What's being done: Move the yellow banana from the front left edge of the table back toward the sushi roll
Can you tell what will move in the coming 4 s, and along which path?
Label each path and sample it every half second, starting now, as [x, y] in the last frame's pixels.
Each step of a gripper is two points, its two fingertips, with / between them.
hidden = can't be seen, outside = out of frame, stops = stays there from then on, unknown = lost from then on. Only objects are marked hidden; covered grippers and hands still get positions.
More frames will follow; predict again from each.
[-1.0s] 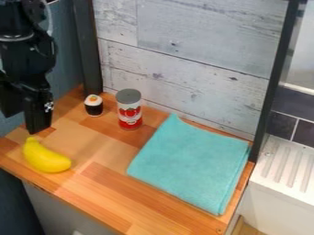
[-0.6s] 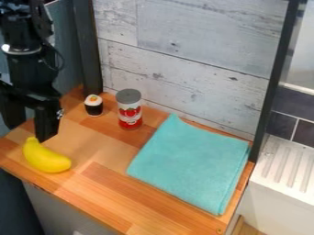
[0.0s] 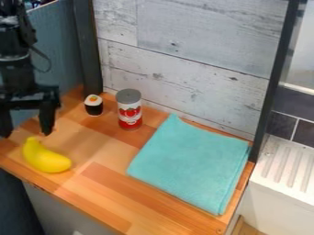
yellow banana: [45, 158] [45, 158] [44, 159] [47, 161] [46, 132] [48, 125] [47, 131] stops
black gripper: [5, 137]/[47, 134] [12, 150]/[53, 142] [20, 163]/[58, 152] [31, 172]/[60, 161] [29, 141]/[58, 137] [33, 129]/[57, 133] [32, 134]/[54, 140] [27, 132]/[54, 137] [23, 128]/[53, 133]

